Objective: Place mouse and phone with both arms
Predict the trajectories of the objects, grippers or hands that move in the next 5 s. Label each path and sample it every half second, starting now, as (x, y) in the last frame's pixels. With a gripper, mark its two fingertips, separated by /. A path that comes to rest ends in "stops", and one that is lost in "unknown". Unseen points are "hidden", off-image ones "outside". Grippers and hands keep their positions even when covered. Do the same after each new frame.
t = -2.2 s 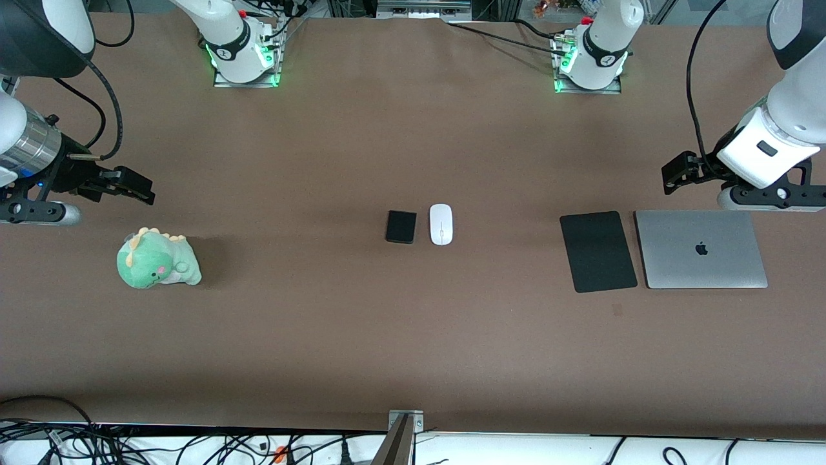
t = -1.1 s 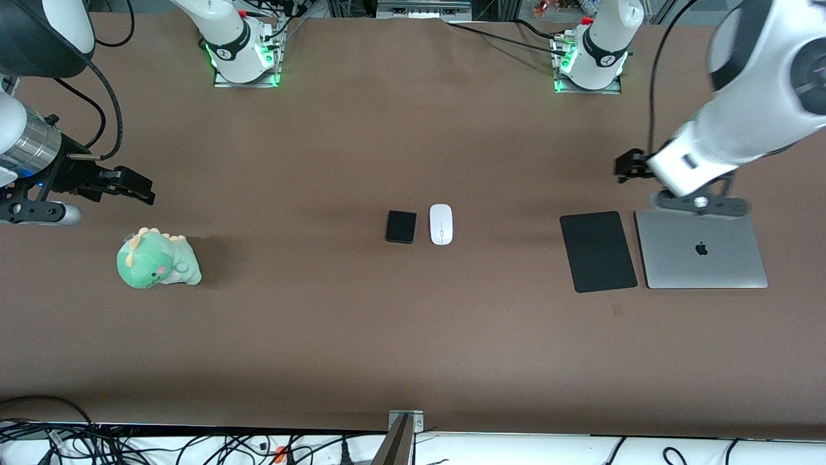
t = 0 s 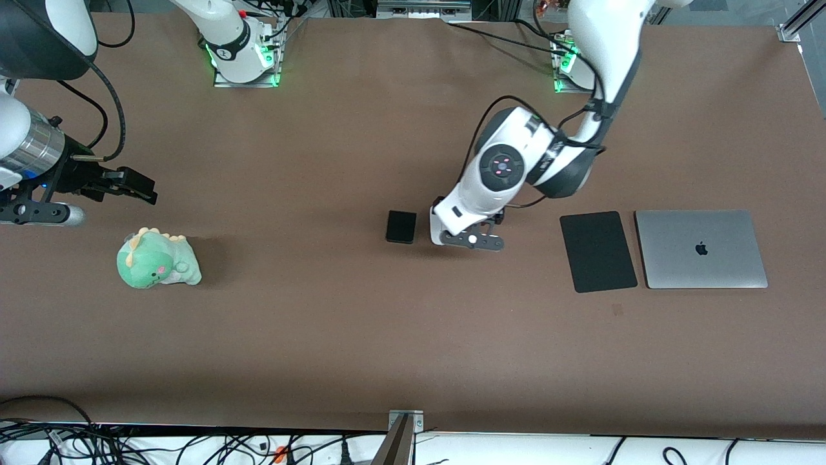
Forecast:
white computer mouse: (441, 223) (441, 223) (441, 223) (441, 223) hidden hidden hidden (592, 249) stops
robot's left gripper: (444, 215)/(480, 220) (426, 218)/(459, 221) (423, 223)/(456, 225) (425, 223)/(453, 224) (440, 223)/(461, 223) (514, 229)/(537, 226) (580, 247)/(603, 245) (581, 251)/(608, 251) (591, 252)/(629, 252) (639, 230)/(685, 233) (669, 191)/(723, 195)
robot's right gripper: (105, 197)/(153, 200) (107, 198)/(154, 200) (110, 198)/(157, 200) (117, 195)/(164, 197) (123, 191)/(170, 192) (153, 194)/(199, 192) (244, 220)/(285, 222) (326, 238)/(363, 241) (370, 236)/(404, 241) (379, 231)/(412, 237) (382, 233)/(414, 238)

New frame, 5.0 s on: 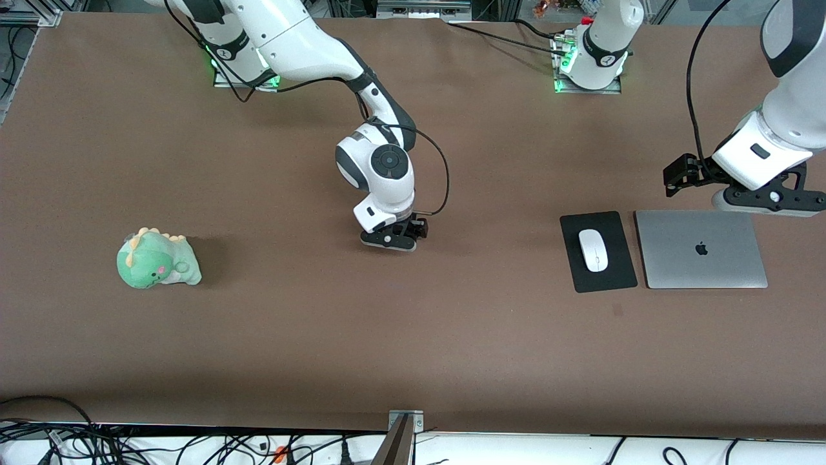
small black phone: (401, 226) hidden hidden hidden (285, 258) (245, 254) (239, 251) stops
robot's left gripper: (670, 192)/(723, 196) (680, 184)/(731, 186) (691, 179)/(744, 181) (690, 182)/(743, 184) (688, 181)/(741, 183) (682, 180)/(736, 184) (679, 179)/(733, 183) (674, 178)/(728, 183) (673, 176)/(727, 180) (671, 170)/(724, 175) (669, 167)/(722, 172)
robot's right gripper: (382, 233)/(414, 238) (391, 234)/(419, 239) (387, 237)/(414, 241) (334, 263)/(365, 263) (264, 276)/(295, 275) (224, 264)/(253, 265) (225, 259)/(253, 261) (220, 259)/(254, 260) (204, 256)/(239, 260) (148, 235)/(189, 236) (101, 203)/(146, 205)

